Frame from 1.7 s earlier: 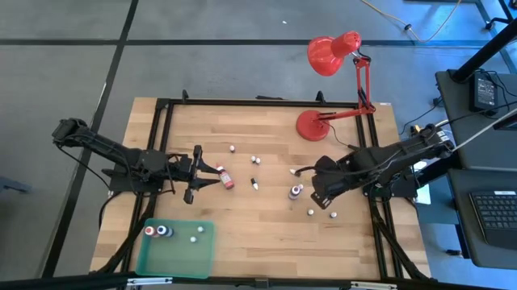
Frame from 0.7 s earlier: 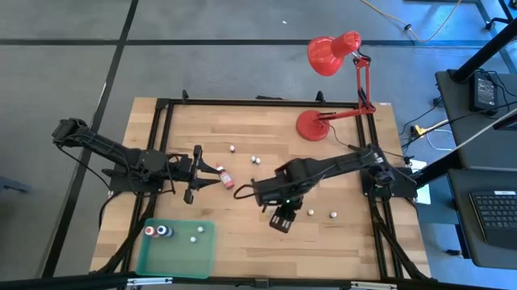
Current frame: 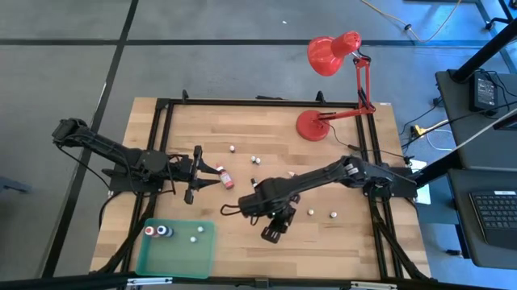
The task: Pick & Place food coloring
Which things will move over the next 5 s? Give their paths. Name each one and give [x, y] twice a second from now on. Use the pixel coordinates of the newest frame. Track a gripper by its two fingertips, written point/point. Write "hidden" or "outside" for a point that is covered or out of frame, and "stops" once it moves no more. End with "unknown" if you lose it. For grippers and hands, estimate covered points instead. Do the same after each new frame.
robot's right gripper: [287, 233]/[290, 227] [287, 235]/[290, 229] [286, 236]/[290, 229] [286, 241]/[291, 232] [290, 237]/[293, 225] [289, 218]/[292, 203] [282, 235]/[286, 221] [271, 261]/[271, 245] [264, 267]/[261, 252] [283, 245]/[282, 230] [290, 241]/[289, 228]

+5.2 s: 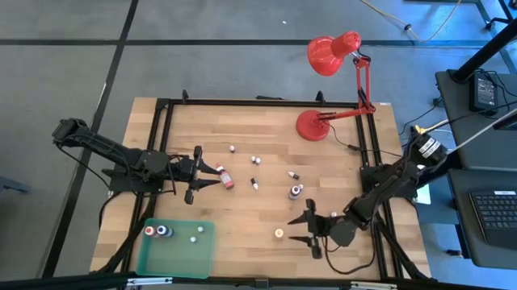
yellow food coloring bottle: [279, 234] [279, 234] [278, 234] [277, 232] [272, 228] [255, 223] [238, 207] [231, 202] stops
robot's right gripper: [289, 238]/[288, 225] [284, 240]/[284, 228] [280, 242]/[280, 230] [271, 236]/[272, 225] [269, 234]/[270, 225] [251, 231]/[250, 223] [228, 208]/[229, 200] [224, 206]/[225, 199] [228, 205]/[230, 198] [229, 206]/[230, 197] [228, 212]/[231, 196]

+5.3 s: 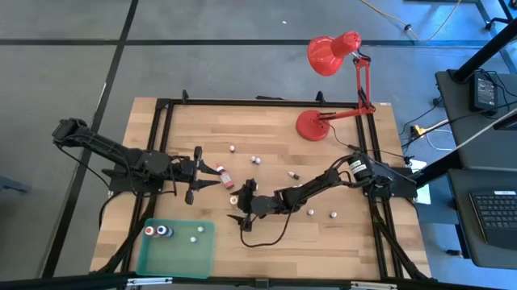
robot's left gripper: [222, 175]/[221, 182] [222, 175]/[221, 182] [222, 175]/[221, 182] [222, 175]/[221, 182] [222, 176]/[221, 183] [228, 190]/[227, 197] [238, 203]/[237, 209] [250, 207]/[248, 214] [253, 208]/[252, 215] [253, 208]/[252, 215] [250, 205]/[248, 218]
robot's right gripper: [228, 215]/[231, 195] [235, 218]/[239, 198] [245, 215]/[249, 195] [265, 221]/[266, 199] [293, 223]/[292, 198] [296, 196]/[300, 174] [296, 203]/[296, 180] stops

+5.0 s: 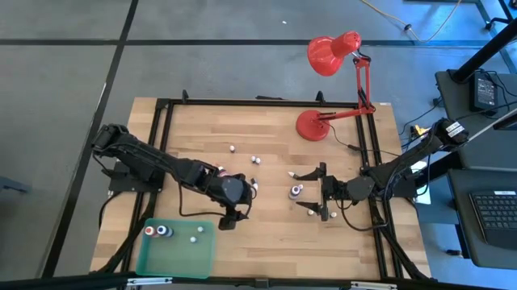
robot's left gripper: [250, 205]/[248, 218] [242, 197]/[238, 211] [239, 195]/[236, 209] [237, 192]/[235, 206] [237, 196]/[235, 209] [237, 195]/[235, 208] [236, 199]/[235, 205] [227, 201]/[226, 207] [204, 208]/[205, 215] [182, 220]/[184, 226] [177, 222]/[179, 228]

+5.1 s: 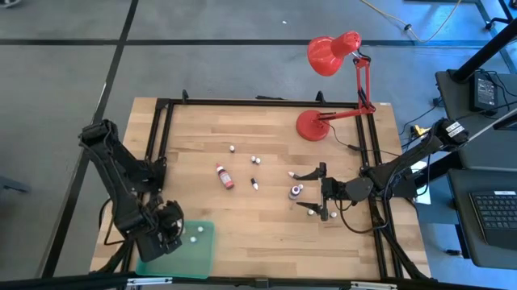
robot's left gripper: [177, 222]/[179, 228] [177, 220]/[180, 227] [177, 220]/[180, 227] [174, 221]/[178, 231] [190, 215]/[193, 226] [207, 192]/[209, 203] [237, 188]/[235, 199] [239, 193]/[236, 206] [240, 196]/[235, 211] [234, 179]/[228, 193] [232, 173]/[226, 186]

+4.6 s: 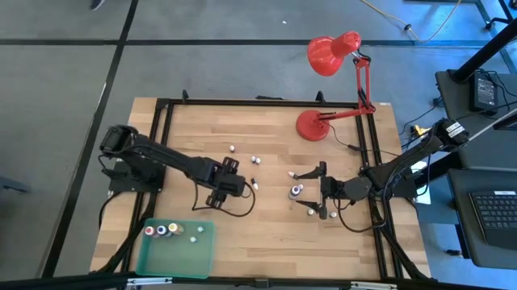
pink food coloring bottle: hidden hidden hidden hidden [245, 207] [237, 212] [234, 217] [231, 221] [232, 221] [228, 222] [225, 222]
robot's left gripper: [233, 178]/[228, 191] [231, 174]/[225, 186] [229, 178]/[225, 186] [235, 190]/[233, 196] [251, 204]/[247, 212] [241, 210]/[238, 218] [239, 215]/[235, 224] [235, 221]/[230, 229] [236, 219]/[232, 227] [231, 220]/[228, 228] [226, 220]/[224, 228]
robot's right gripper: [296, 201]/[297, 179] [296, 201]/[297, 179] [296, 201]/[297, 179] [296, 201]/[297, 179] [295, 201]/[296, 178] [284, 205]/[286, 179] [251, 226]/[249, 199] [246, 230]/[244, 203] [246, 230]/[243, 203] [244, 231]/[238, 206] [243, 227]/[238, 203]

